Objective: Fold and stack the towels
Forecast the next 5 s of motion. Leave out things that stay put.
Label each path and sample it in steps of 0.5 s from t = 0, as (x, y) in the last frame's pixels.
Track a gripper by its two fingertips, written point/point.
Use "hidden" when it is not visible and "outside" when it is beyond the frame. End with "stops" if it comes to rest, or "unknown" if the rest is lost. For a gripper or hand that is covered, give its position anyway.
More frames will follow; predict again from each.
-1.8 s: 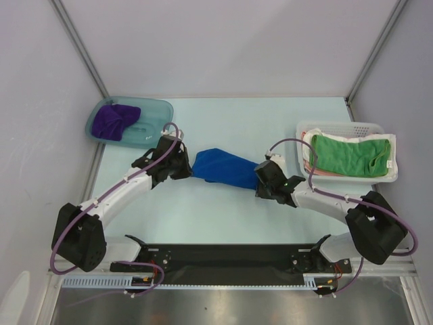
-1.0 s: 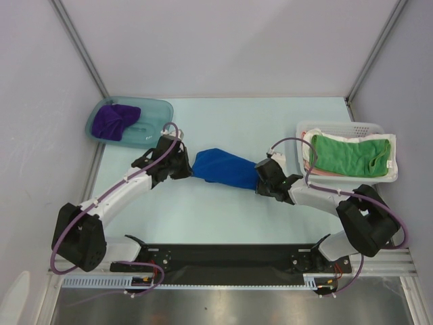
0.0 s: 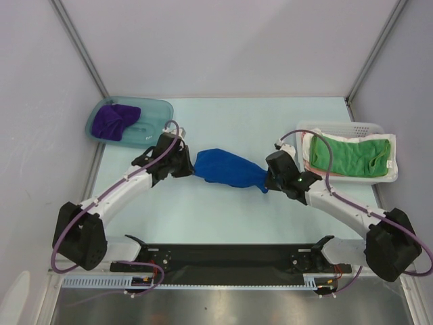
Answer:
blue towel: (229, 169) (235, 168) (228, 161) (221, 142) (217, 129) (215, 127) (220, 125) (222, 122) (222, 137) (222, 132) (220, 125)
robot's left gripper: (194, 171)/(194, 171) (190, 143)/(190, 143) (178, 117)/(178, 117) (155, 96)/(155, 96) (145, 77)/(145, 77) (161, 41)/(161, 41) (184, 53)/(184, 53) (188, 50)/(188, 50) (198, 100)/(198, 100) (188, 81)/(188, 81) (181, 64)/(181, 64)
robot's right gripper: (267, 181)/(267, 181) (270, 141)/(270, 141) (275, 112)/(275, 112) (281, 87)/(281, 87) (285, 67)/(285, 67) (270, 42)/(270, 42) (258, 55)/(258, 55) (260, 55)/(260, 55) (257, 97)/(257, 97) (254, 77)/(254, 77) (252, 69)/(252, 69)

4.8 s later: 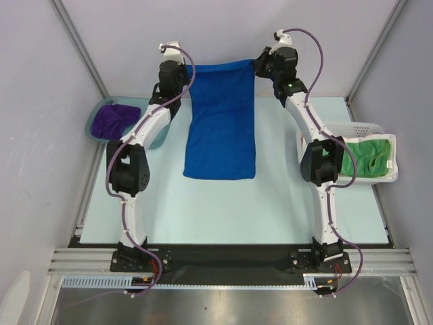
blue towel: (221, 122) (219, 129) (221, 131) (221, 131) (221, 137) (221, 143) stops
robot's left gripper: (183, 67)/(183, 67) (184, 65)/(184, 65) (186, 81)/(186, 81) (184, 82)/(184, 82) (182, 101)/(182, 101) (183, 122)/(183, 122) (193, 137)/(193, 137) (198, 150)/(201, 149) (196, 153)/(200, 151) stops
robot's right gripper: (252, 63)/(252, 63) (251, 89)/(251, 89) (255, 85)/(255, 85) (259, 83)/(259, 83) (256, 110)/(256, 110) (253, 123)/(253, 123) (254, 130)/(254, 130) stops

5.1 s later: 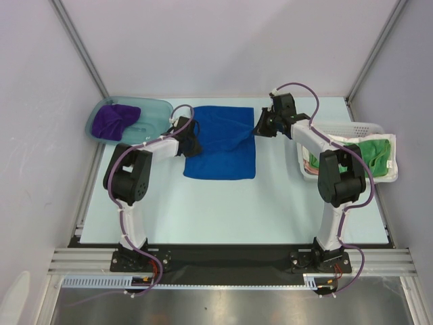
robot's left gripper: (198, 153)/(200, 152) (199, 152)/(200, 151) (200, 151)/(200, 151) (199, 151)/(199, 151) (197, 146)/(197, 146) (192, 138)/(192, 138) (187, 142)/(187, 142) (185, 148)/(185, 148) (185, 159)/(185, 159) (183, 164)/(183, 164) (185, 168)/(185, 168)
robot's right gripper: (253, 133)/(253, 133) (253, 133)/(253, 133) (253, 133)/(253, 133) (254, 134)/(254, 134) (255, 135)/(255, 135) (257, 139)/(257, 139) (255, 149)/(255, 149) (256, 156)/(256, 156) (253, 166)/(253, 166) (254, 172)/(254, 172) (253, 177)/(255, 177)

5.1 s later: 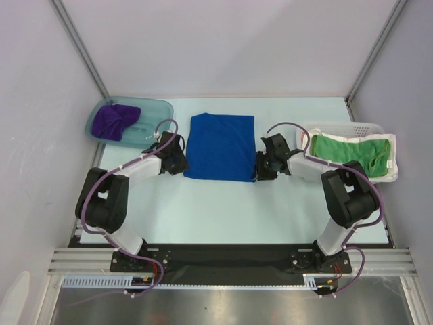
blue towel: (221, 148) (221, 148) (221, 149) (224, 162) (227, 176) (227, 179) (227, 179) (227, 179) (227, 179) (228, 177) (228, 175)
robot's left gripper: (182, 170)/(188, 167) (179, 173)/(189, 169) (188, 171)/(188, 171) (187, 185)/(187, 185) (184, 207)/(193, 203) (187, 145)/(194, 141) (188, 147)/(196, 144) (194, 145)/(201, 142) (198, 143)/(199, 143) (198, 141)/(198, 141) (193, 135)/(193, 135)
robot's right gripper: (252, 178)/(257, 179) (251, 175)/(258, 176) (250, 174)/(252, 174) (260, 186)/(260, 186) (263, 208)/(273, 209) (261, 147)/(269, 149) (258, 145)/(265, 147) (257, 145)/(264, 147) (258, 144)/(261, 145) (260, 143)/(260, 143) (262, 142)/(262, 142)

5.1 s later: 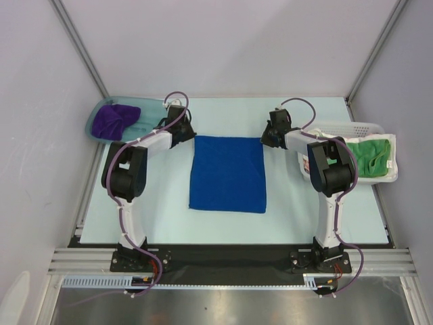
robot's left gripper: (192, 135)/(194, 134) (190, 133)/(196, 131) (194, 139)/(199, 137) (194, 138)/(200, 136) (194, 138)/(201, 136) (198, 137)/(200, 137) (198, 131)/(198, 131) (195, 123)/(195, 123) (198, 134)/(198, 134) (195, 150)/(195, 150) (191, 160)/(195, 159)
robot's right gripper: (263, 142)/(263, 142) (261, 140)/(265, 142) (260, 139)/(264, 140) (259, 139)/(264, 140) (260, 139)/(265, 139) (260, 139)/(261, 139) (263, 135)/(263, 135) (265, 127)/(265, 127) (269, 138)/(269, 138) (266, 151)/(266, 151) (266, 162)/(266, 162)

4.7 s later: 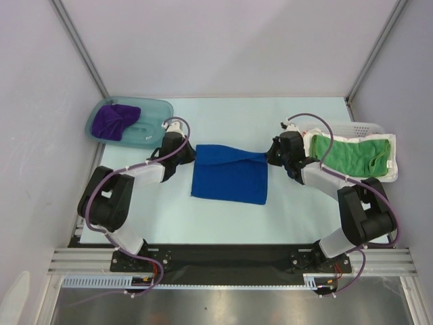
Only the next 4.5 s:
robot's left gripper: (193, 153)/(195, 153) (194, 163)/(197, 162) (196, 169)/(200, 166) (199, 164)/(199, 164) (196, 160)/(196, 160) (192, 171)/(192, 171) stops
robot's right gripper: (266, 155)/(266, 155) (265, 162)/(265, 162) (265, 162)/(265, 162) (265, 161)/(265, 161) (266, 165)/(268, 166) (265, 171)/(272, 173) (260, 179)/(267, 182) (259, 176)/(266, 179) (261, 177)/(264, 178) (264, 175)/(264, 175)

